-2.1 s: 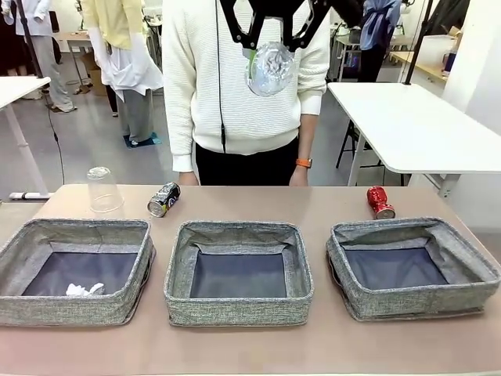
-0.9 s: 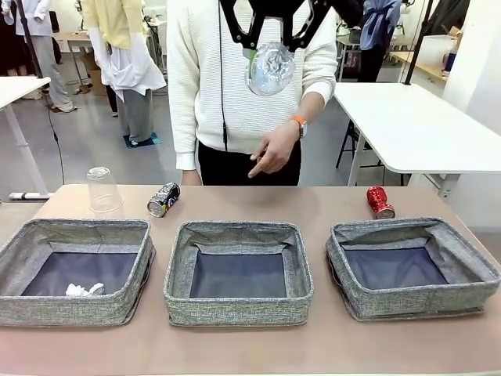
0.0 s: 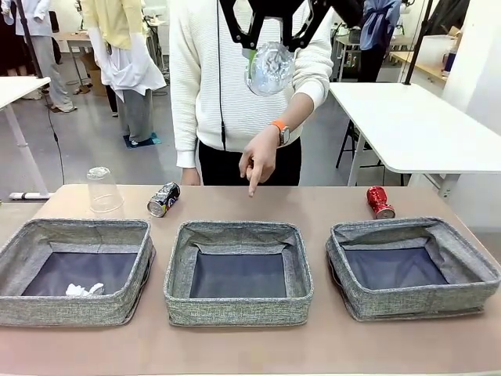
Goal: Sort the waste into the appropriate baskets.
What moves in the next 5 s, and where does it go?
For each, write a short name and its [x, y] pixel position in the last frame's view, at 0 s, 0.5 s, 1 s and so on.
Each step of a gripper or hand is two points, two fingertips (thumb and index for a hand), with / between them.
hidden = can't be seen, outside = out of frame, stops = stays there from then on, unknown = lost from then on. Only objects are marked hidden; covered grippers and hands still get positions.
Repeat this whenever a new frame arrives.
clear plastic bottle with blue cap: [269, 69] [251, 108] [250, 152] [253, 196] [246, 237] [236, 277] [240, 276] [236, 277] [233, 277] [240, 276] [235, 277]
hand on the left: [199, 191]/[193, 201] [199, 190]/[193, 201] [199, 191]/[193, 201] [199, 191]/[193, 201] [198, 191]/[192, 202] [197, 192]/[191, 202] [192, 194]/[186, 204] [187, 195]/[181, 206] [188, 196]/[182, 207] [192, 196]/[186, 207] [196, 191]/[190, 202]
hand on the right: [242, 176]/[251, 196] [243, 176]/[253, 196] [244, 175]/[254, 196] [244, 175]/[254, 196] [245, 173]/[253, 192] [245, 170]/[250, 186] [272, 173]/[275, 189] [283, 190]/[288, 201] [282, 191]/[287, 202] [284, 191]/[289, 202] [289, 192]/[294, 203]
robot's right gripper: [276, 79]/[253, 77] [265, 94]/[243, 92] [250, 214]/[233, 215] [262, 199]/[229, 199] [266, 201]/[228, 200] [270, 200]/[223, 198] [301, 172]/[268, 140] [426, 190]/[412, 142] [437, 213]/[427, 166] stops

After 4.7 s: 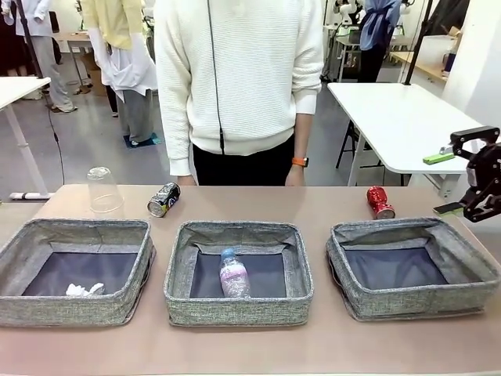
hand on the left: [195, 196]/[189, 207] [197, 188]/[190, 199] [175, 178]/[162, 187] [153, 168]/[134, 174] [140, 162]/[118, 167] [142, 163]/[120, 168] [143, 163]/[121, 168] [144, 164]/[122, 168] [144, 163]/[122, 168] [146, 164]/[125, 170] [147, 164]/[128, 171]
robot's left gripper: outside outside outside outside [0, 164]/[2, 204] [49, 156]/[46, 163] [55, 152]/[49, 154] [56, 185]/[68, 174] [66, 184]/[73, 170] [71, 195]/[76, 180] [87, 196]/[90, 182]

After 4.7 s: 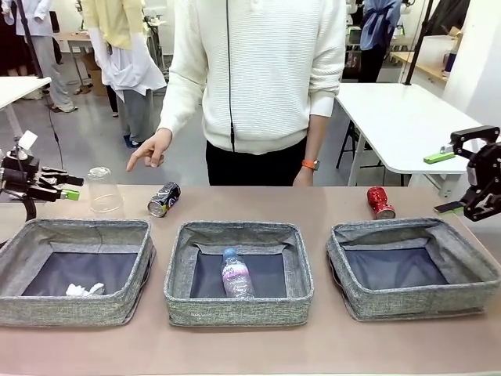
clear plastic cup: [103, 190] [105, 191] [107, 192] [109, 192] [112, 192] [111, 192] [95, 187] [72, 164] [53, 145] [53, 143] [66, 134]
hand on the left: [147, 164]/[128, 171] [147, 164]/[128, 171] [147, 164]/[128, 171] [146, 165]/[127, 172] [145, 166]/[126, 173] [142, 167]/[124, 175] [147, 167]/[134, 174] [164, 180]/[154, 190] [178, 191]/[171, 203] [181, 193]/[174, 204] [185, 194]/[178, 205]
hand on the right: [294, 193]/[298, 204] [293, 192]/[298, 203] [292, 192]/[297, 203] [291, 192]/[296, 203] [290, 192]/[294, 203] [287, 193]/[291, 204] [283, 193]/[288, 204] [277, 192]/[282, 203] [272, 191]/[277, 202] [274, 191]/[279, 202] [277, 191]/[282, 202]
robot's left gripper: [76, 198]/[81, 183] [95, 195]/[98, 182] [108, 196]/[112, 183] [113, 196]/[115, 187] [115, 194]/[116, 190] [115, 193]/[115, 192] [98, 188]/[98, 187] [41, 138]/[41, 139] [65, 152]/[65, 153] [63, 153]/[63, 154] [71, 129]/[71, 131]

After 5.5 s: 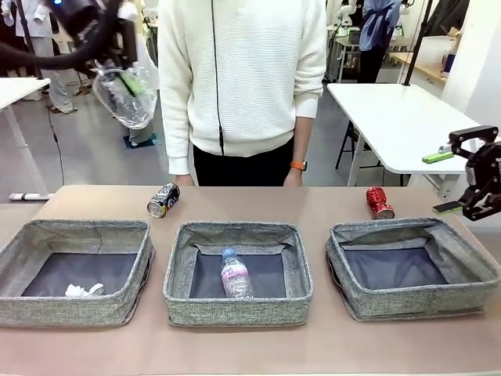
clear plastic cup: [126, 96] [162, 77] [208, 63] [224, 60] [225, 60] [225, 60] [225, 60] [225, 60] [225, 60] [226, 75] [226, 164]
hand on the left: [193, 195]/[186, 206] [209, 194]/[202, 205] [213, 191]/[206, 203] [214, 190]/[207, 201] [213, 191]/[206, 202] [214, 190]/[207, 201] [228, 182]/[224, 194] [250, 169]/[250, 185] [245, 173]/[238, 192] [243, 175]/[237, 194] [241, 177]/[235, 195]
hand on the right: [284, 193]/[289, 204] [296, 194]/[300, 205] [298, 194]/[303, 205] stops
robot's left gripper: [138, 94]/[136, 96] [170, 79]/[168, 79] [220, 57]/[218, 58] [234, 65]/[232, 66] [235, 62]/[232, 63] [235, 62]/[232, 63] [235, 62]/[232, 63] [235, 62]/[232, 63] [235, 62]/[232, 63] [235, 64]/[232, 65] [240, 160]/[238, 160]

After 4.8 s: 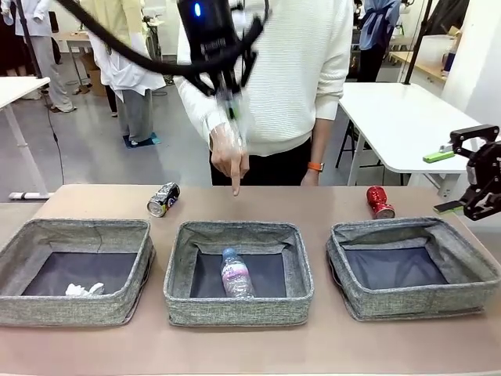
clear plastic bottle with blue cap: [236, 277] [236, 277] [236, 277] [236, 277] [245, 277] [252, 276] stops
clear plastic cup: [230, 120] [220, 230] [223, 224] [221, 236] [214, 247] [212, 253] [213, 263] [214, 272] stops
hand on the left: [242, 176]/[236, 195] [240, 177]/[234, 196] [240, 177]/[233, 196] [239, 177]/[233, 197] [238, 179]/[232, 198] [227, 183]/[220, 200] [208, 188]/[201, 203] [189, 193]/[182, 205] [194, 194]/[187, 205] [205, 192]/[198, 203] [209, 191]/[202, 202]
hand on the right: [301, 194]/[305, 205] [301, 194]/[305, 205] [300, 194]/[304, 205] [299, 193]/[303, 204] [298, 193]/[302, 204] [293, 194]/[297, 205] [287, 194]/[292, 205] [281, 194]/[286, 205] [284, 192]/[289, 203] [288, 191]/[293, 202] [291, 189]/[297, 199]
robot's left gripper: [237, 109]/[235, 109] [227, 220]/[225, 220] [229, 216]/[227, 216] [246, 207]/[212, 213] [249, 203]/[209, 212] [253, 199]/[211, 210] [240, 154]/[214, 181] [116, 151]/[109, 188] [61, 160]/[67, 201] stops

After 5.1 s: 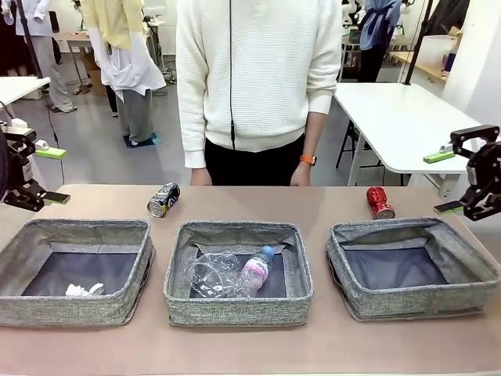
hand on the right: [291, 188]/[297, 198] [325, 163]/[333, 177] [342, 156]/[365, 172] [339, 159]/[363, 174] [340, 160]/[366, 174] [341, 160]/[367, 174] [343, 160]/[368, 175] [341, 159]/[366, 174] [340, 160]/[364, 176] stops
robot's right gripper: [436, 209]/[426, 162] [436, 209]/[426, 162] [436, 209]/[426, 162] [436, 209]/[426, 162] [414, 205]/[393, 168] [410, 179]/[383, 158] [412, 185]/[382, 168] [402, 188]/[377, 186] [398, 196]/[372, 194] [396, 202]/[369, 195] [392, 202]/[364, 195]

